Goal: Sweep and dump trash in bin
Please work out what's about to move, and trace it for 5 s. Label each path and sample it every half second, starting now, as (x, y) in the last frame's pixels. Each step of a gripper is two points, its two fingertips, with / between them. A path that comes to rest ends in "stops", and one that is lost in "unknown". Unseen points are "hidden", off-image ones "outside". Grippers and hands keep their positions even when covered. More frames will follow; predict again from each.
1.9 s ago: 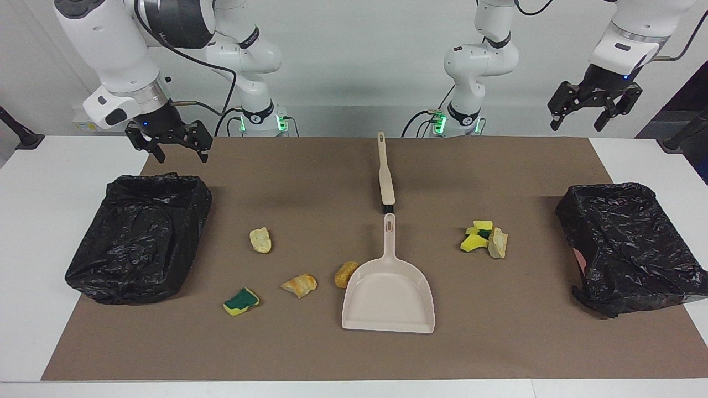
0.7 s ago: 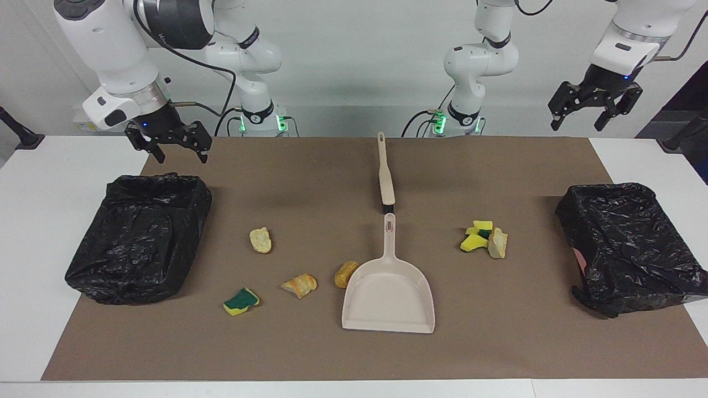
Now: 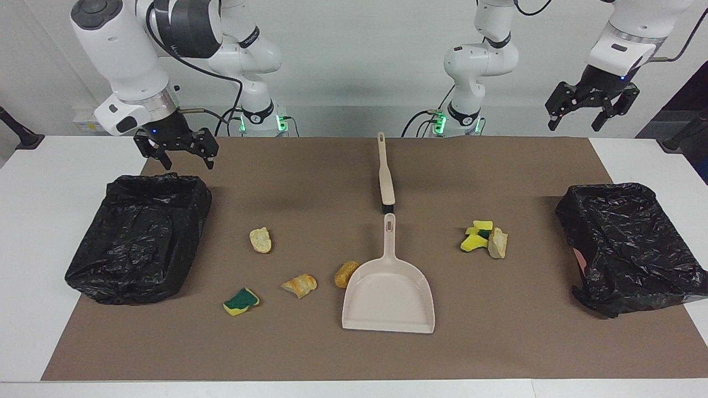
beige dustpan: (388, 289) (388, 289) (388, 289) (388, 289) (388, 289) (388, 289) (388, 289) (387, 288) (372, 281) (359, 272) (360, 260)
beige hand brush: (385, 175) (385, 175) (385, 175) (385, 175) (385, 175) hidden hidden hidden hidden (470, 176) (485, 185)
robot's left gripper: (554, 128)/(595, 128) (543, 125)/(582, 126) (485, 126)/(520, 128) (419, 130)/(450, 131) (379, 140)/(406, 140) (369, 151)/(394, 152) (374, 154)/(389, 154) (381, 155)/(388, 156) (412, 148)/(420, 148) (474, 150)/(482, 149) (518, 172)/(526, 171)
robot's right gripper: (170, 167)/(209, 167) (181, 171)/(221, 169) (228, 195)/(266, 188) (288, 222)/(324, 216) (335, 237)/(370, 234) (360, 243)/(393, 242) (374, 243)/(402, 242) (380, 243)/(391, 243) (370, 238)/(381, 237) (326, 220)/(336, 216) (328, 215)/(335, 208)

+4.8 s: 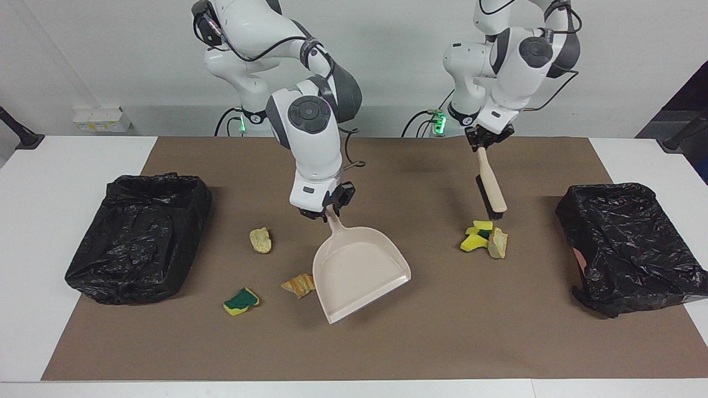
beige dustpan: (357, 266) (365, 248) (372, 229) (377, 218) (378, 221) (377, 222) (346, 218) (288, 210) (210, 200) (139, 199) (112, 205)
beige hand brush: (489, 180) (479, 193) (468, 207) (451, 213) (421, 205) (420, 187) (449, 189) (432, 183) (397, 178) (386, 177) (385, 174)
yellow-green sponge piece: (482, 228) (463, 226) (443, 224) (420, 217) (387, 202) (383, 204) (352, 197) (294, 186) (218, 177) (149, 176) (130, 187)
yellow sponge piece: (473, 241) (459, 244) (445, 246) (420, 245) (376, 237) (367, 232) (335, 228) (276, 222) (195, 212) (120, 207) (103, 214)
striped bread wedge: (498, 243) (479, 242) (461, 242) (437, 238) (402, 229) (387, 226) (358, 220) (301, 211) (221, 201) (150, 200) (135, 212)
robot's left gripper: (510, 165)/(518, 164) (514, 184)/(522, 183) (485, 188)/(493, 188) (444, 181)/(452, 182) (410, 169)/(417, 171) (420, 154)/(427, 156) (450, 158)/(458, 157) (416, 149)/(424, 149) (384, 152)/(392, 152) (379, 152)/(386, 151) (376, 152)/(384, 151)
robot's right gripper: (326, 218)/(334, 211) (327, 205)/(332, 196) (337, 205)/(340, 197) (337, 209)/(339, 201) (338, 215)/(339, 206) (336, 216)/(338, 207) (303, 215)/(305, 205) (235, 209)/(237, 198) (156, 201)/(160, 191) (57, 184)/(63, 175) (49, 187)/(58, 178)

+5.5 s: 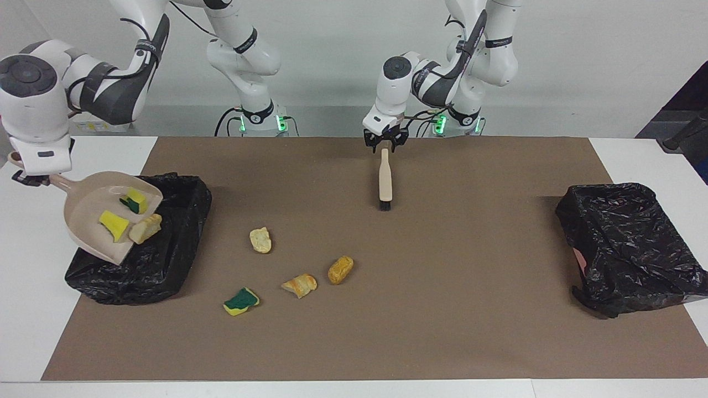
beige dustpan: (106, 212) (92, 200) (74, 202) (124, 206) (177, 211) (203, 223) (220, 233) (305, 253) (380, 275) (394, 284) (395, 286)
yellow-green sponge piece: (134, 201) (126, 193) (129, 212) stops
striped bread wedge: (145, 229) (161, 237) (161, 237) hidden hidden (161, 237) stops
robot's left gripper: (372, 153)/(397, 152) (417, 178)/(443, 173) (479, 179)/(508, 177) (521, 156)/(554, 155) (544, 151)/(579, 150) (550, 147)/(587, 145) (553, 139)/(591, 138) stops
robot's right gripper: (33, 171)/(42, 161) (15, 166)/(23, 156) (13, 163)/(21, 152) (58, 172)/(66, 162) (120, 182)/(129, 173) (155, 179)/(166, 173) (227, 190)/(239, 187) (320, 206)/(332, 206) (380, 224)/(391, 224) (388, 237)/(398, 237) (385, 236)/(412, 236)

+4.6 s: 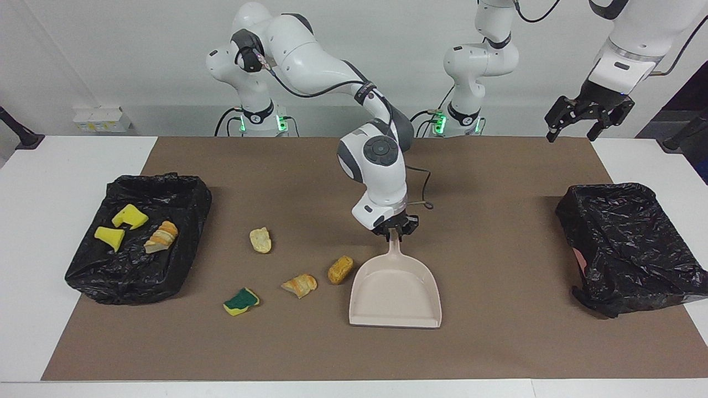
beige dustpan: (395, 285) (395, 286) (395, 286) (395, 286) (395, 286) (395, 286) (395, 286) (397, 289) (425, 268) (438, 243) (426, 232)
beige hand brush: hidden hidden (385, 172) (385, 172) (383, 173) (378, 173) (370, 172) (315, 176) (247, 215) (217, 242) (215, 267)
robot's left gripper: (553, 139)/(590, 138) (555, 141)/(592, 139) (529, 179)/(567, 179) (445, 215)/(481, 219) (401, 239)/(434, 241) (384, 233)/(415, 236) (380, 232)/(406, 235) (397, 238)/(407, 239) (452, 217)/(462, 223) (490, 200)/(496, 209) (463, 204)/(468, 213)
robot's right gripper: (389, 240)/(400, 240) (383, 231)/(413, 230) (381, 189)/(411, 189) (375, 165)/(402, 168) (375, 152)/(396, 155) (380, 155)/(387, 156) (361, 144)/(368, 146) (301, 156)/(309, 157) (239, 192)/(247, 193) (211, 223)/(220, 223) (203, 249)/(213, 249)

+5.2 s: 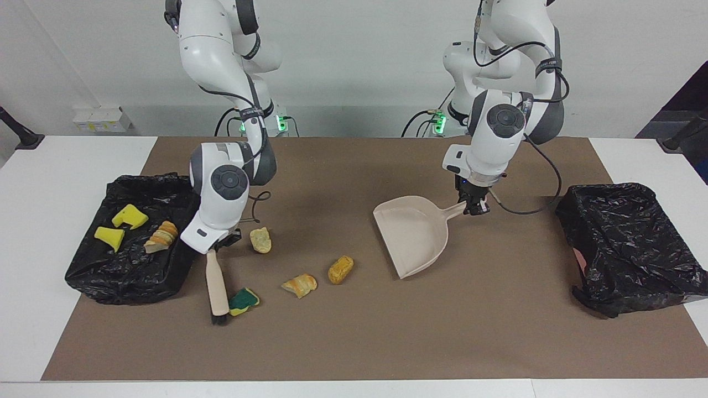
beige hand brush: (216, 281) (254, 277) (314, 261) (352, 247) (377, 231) (311, 228) (255, 242) (240, 240) (260, 232) (321, 246) (349, 248)
green and yellow sponge piece: (242, 301) (275, 288) (331, 269) (368, 249) (383, 240) stops
croissant piece: (300, 285) (305, 282) (348, 277) (380, 263) (404, 258) (411, 258) stops
golden-brown bread roll: (341, 269) (341, 269) (361, 260) (389, 243) (410, 233) (416, 231) stops
pale bread chunk: (260, 240) (261, 240) (273, 235) (274, 234) (274, 234) (274, 234) (274, 234) (274, 234) (280, 234) (313, 226) (316, 227)
robot's right gripper: (211, 252)/(220, 251) (259, 246)/(268, 244) (307, 234)/(315, 231) (352, 217)/(360, 213) (364, 203)/(372, 199) (298, 202)/(307, 200) (240, 213)/(249, 213) (247, 203)/(256, 204) (274, 207)/(283, 208) (312, 220)/(320, 219) (353, 219)/(361, 218)

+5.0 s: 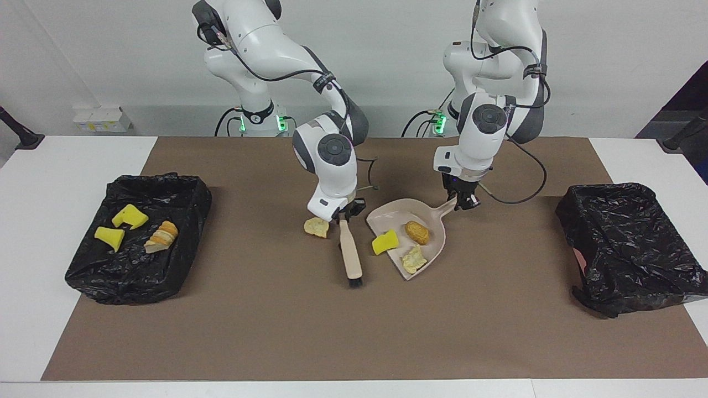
beige dustpan: (409, 233) (409, 233) (409, 233) (403, 224) (402, 222) (402, 223) (404, 224) (413, 231) (454, 237) (492, 236) (600, 224)
beige hand brush: (348, 248) (354, 247) (292, 232) (306, 216) (329, 222) (376, 220) (389, 214) (365, 194) (362, 176) (373, 173) (375, 171)
green and yellow sponge piece: (385, 242) (385, 242) (386, 243) (379, 234) (377, 232) (402, 224) (404, 221) (406, 226) (445, 232) (480, 230) (580, 224)
croissant piece: (414, 260) (414, 260) (414, 260) (403, 250) (400, 248) (404, 247) (406, 249) (419, 257) (472, 263) (516, 259) (632, 245)
golden-brown bread roll: (417, 232) (417, 232) (417, 233) (410, 225) (408, 223) (416, 218) (418, 219) (424, 224) (463, 227) (497, 222) (589, 210)
pale bread chunk: (316, 227) (316, 227) (317, 227) (324, 228) (346, 233) (388, 233) (391, 234) (400, 243) (448, 253) (490, 253) (604, 248)
robot's left gripper: (450, 202)/(457, 209) (450, 202)/(456, 209) (450, 202)/(456, 209) (446, 198)/(451, 205) (445, 196)/(450, 204) (445, 196)/(450, 204) (445, 196)/(450, 203) (444, 196)/(451, 203) (480, 193)/(490, 199) (530, 182)/(542, 186) (589, 169)/(600, 171)
robot's right gripper: (352, 220)/(360, 218) (328, 218)/(336, 217) (292, 201)/(300, 201) (316, 186)/(323, 188) (333, 195)/(341, 196) (370, 197)/(378, 195) (384, 187)/(392, 185) (357, 166)/(365, 164) (355, 151)/(363, 150) (370, 150)/(377, 150) (358, 159)/(382, 159)

